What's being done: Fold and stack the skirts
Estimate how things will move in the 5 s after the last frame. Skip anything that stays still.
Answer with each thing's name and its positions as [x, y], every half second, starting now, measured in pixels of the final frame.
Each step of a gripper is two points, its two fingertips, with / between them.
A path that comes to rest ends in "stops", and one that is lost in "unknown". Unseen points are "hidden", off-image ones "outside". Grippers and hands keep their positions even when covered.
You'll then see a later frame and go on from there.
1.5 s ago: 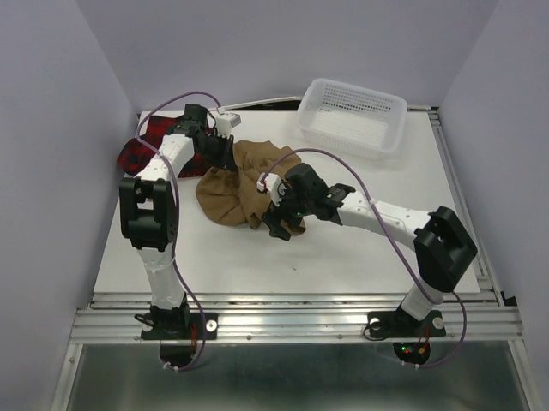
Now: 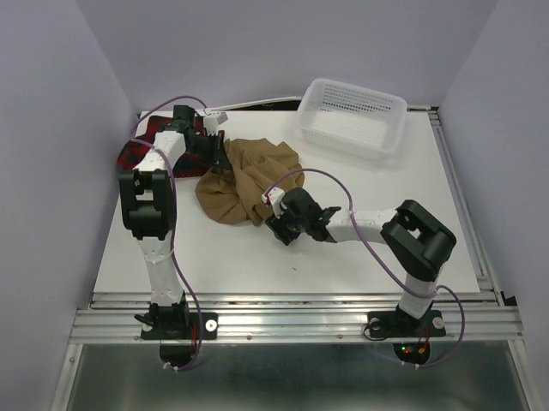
brown pleated skirt: [249, 182] [255, 178] [261, 174] [265, 168] [266, 158] [267, 147] [264, 127] [269, 119] [274, 182] [278, 220] [278, 221]
robot's left gripper: [231, 167]/[231, 167] [226, 165]/[226, 165] [208, 120]/[208, 120] [200, 114]/[200, 114] [208, 99]/[208, 99] [206, 99]/[206, 99] [217, 98]/[217, 98] [221, 104]/[221, 104] [252, 239]/[254, 260] [257, 209]/[261, 223] [248, 214]/[253, 225]
robot's right gripper: [278, 234]/[287, 223] [305, 209]/[305, 209] [329, 134]/[329, 134] [334, 93]/[334, 93] [336, 79]/[336, 79] [341, 74]/[341, 74] [335, 72]/[335, 72] [346, 87]/[346, 87] [366, 237]/[364, 209] [343, 189]/[352, 167] [334, 194]/[352, 191]

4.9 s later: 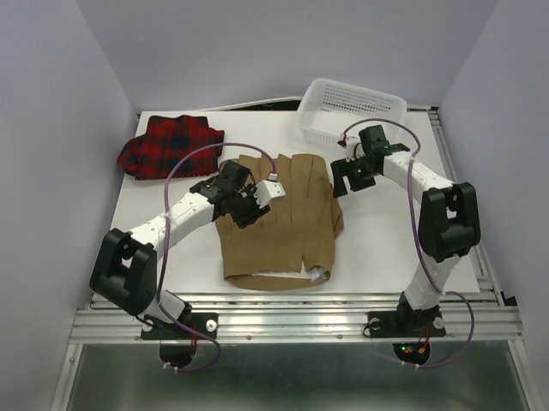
robot's left gripper: [251, 212]/[255, 222] [240, 218]/[244, 226] [261, 183]/[266, 188] [272, 159]/[281, 168] [229, 187]/[241, 197] [245, 194]/[246, 195] [251, 173]/[261, 181] [221, 179]/[231, 184] [219, 184]/[229, 187] [223, 189]/[231, 190] [229, 193]/[230, 194]
robot's right gripper: [334, 196]/[352, 191] [332, 203]/[333, 203] [325, 238]/[325, 238] [331, 209]/[343, 200] [322, 188]/[338, 182] [331, 221]/[331, 221] [327, 211]/[328, 211] [317, 222]/[330, 223] [312, 205]/[321, 208] [309, 215]/[319, 219] [311, 217]/[322, 220]

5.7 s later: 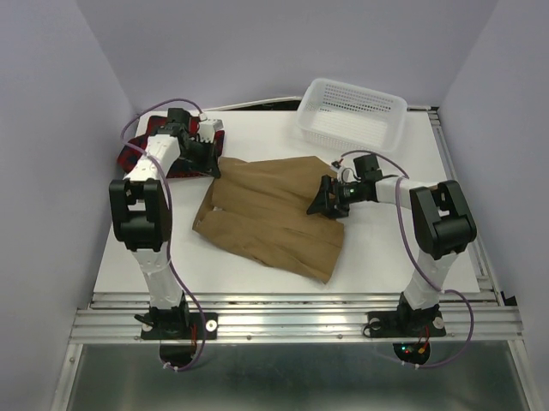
brown pleated skirt: [275, 215] [275, 211] [287, 206] [287, 206] [287, 205] [283, 200] [284, 197] [284, 197] [284, 196] [282, 195] [284, 210]
robot's left gripper: [219, 176]/[219, 176] [215, 192]/[215, 192] [196, 169]/[212, 179] [232, 227]/[231, 250] [233, 233]/[232, 238] [234, 213]/[234, 213] [233, 202]/[233, 202] [234, 201]/[234, 201] [232, 200]/[233, 201] [224, 192]/[224, 192] [217, 241]/[217, 241]
robot's right gripper: [309, 214]/[323, 218] [309, 210]/[325, 212] [313, 202]/[332, 200] [343, 215]/[357, 200] [338, 272]/[344, 247] [326, 215]/[326, 215] [313, 189]/[321, 174] [327, 183]/[337, 174] [325, 214]/[328, 212] [329, 192]/[329, 192] [355, 248]/[355, 248]

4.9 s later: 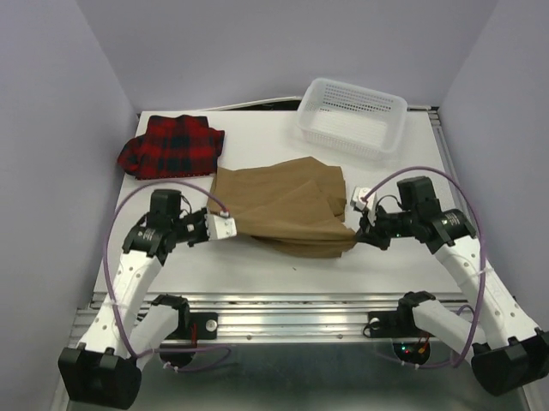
brown pleated skirt: [284, 206] [283, 225] [283, 225] [283, 225] [289, 235] [287, 226] [284, 225] [282, 224] [281, 221] [279, 217] [278, 209]
robot's left gripper: [215, 226]/[215, 226] [214, 242]/[213, 261] [244, 202]/[247, 224] [303, 236]/[303, 248] [313, 282]/[309, 292] [260, 215]/[261, 233] [231, 261]/[229, 272] [228, 263]/[228, 263] [229, 258]/[229, 258] [226, 252]/[226, 252] [224, 223]/[224, 223]
robot's right gripper: [353, 238]/[353, 238] [358, 269]/[359, 244] [320, 183]/[330, 175] [318, 183]/[325, 179] [318, 183]/[324, 179] [302, 171]/[316, 162] [338, 216]/[344, 199] [351, 283]/[351, 260] [339, 281]/[340, 263] [326, 245]/[326, 245] [343, 186]/[343, 186]

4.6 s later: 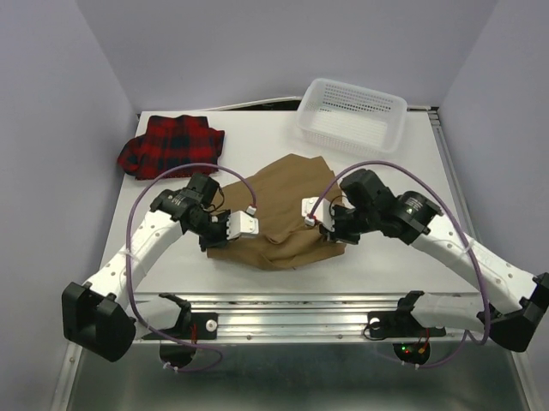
brown pleated skirt: [279, 216] [278, 207] [277, 200] [277, 200] [281, 203] [288, 208] stops
robot's left gripper: [226, 246]/[226, 246] [224, 217]/[224, 217] [224, 197]/[224, 197] [213, 184]/[222, 195] [215, 204]/[216, 205] [243, 245]/[243, 245] [252, 194]/[256, 200] [246, 155]/[253, 156] [245, 155]/[252, 156] [240, 153]/[248, 154] [239, 155]/[247, 156]
robot's right gripper: [326, 236]/[326, 236] [339, 176]/[339, 176] [318, 161]/[318, 160] [309, 155]/[321, 132] [315, 192]/[325, 182] [316, 192]/[327, 182] [305, 159]/[318, 148] [279, 208]/[292, 200] [272, 155]/[288, 150] [285, 171]/[285, 171] [262, 163]/[265, 163]

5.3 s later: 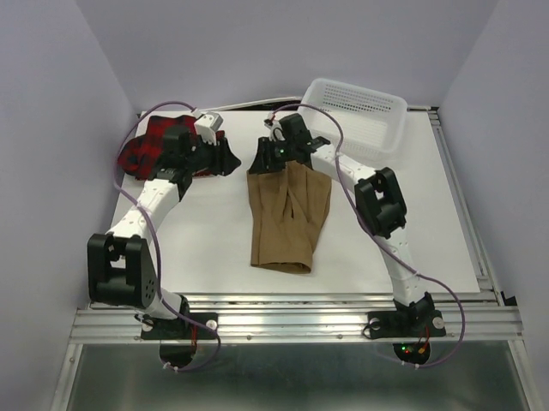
brown pleated skirt: [288, 211] [288, 208] [288, 208] [287, 209] [286, 210] [285, 215] [283, 223] [281, 231] [281, 235] [281, 236] [278, 238]
robot's left gripper: [231, 159]/[242, 163] [256, 240]/[255, 260] [265, 253]/[255, 274] [272, 249]/[262, 269] [269, 259]/[268, 261] [268, 266]/[268, 266] [268, 271]/[268, 271] [273, 232]/[273, 232] [272, 241]/[272, 241] [273, 253]/[273, 253] [270, 224]/[270, 224]
robot's right gripper: [250, 172]/[257, 172] [299, 187]/[303, 187] [291, 240]/[294, 241] [290, 240]/[295, 240] [291, 239]/[295, 239] [281, 208]/[288, 205] [270, 210]/[275, 210] [271, 242]/[274, 241] [264, 226]/[270, 223] [268, 197]/[274, 194] [271, 212]/[273, 211]

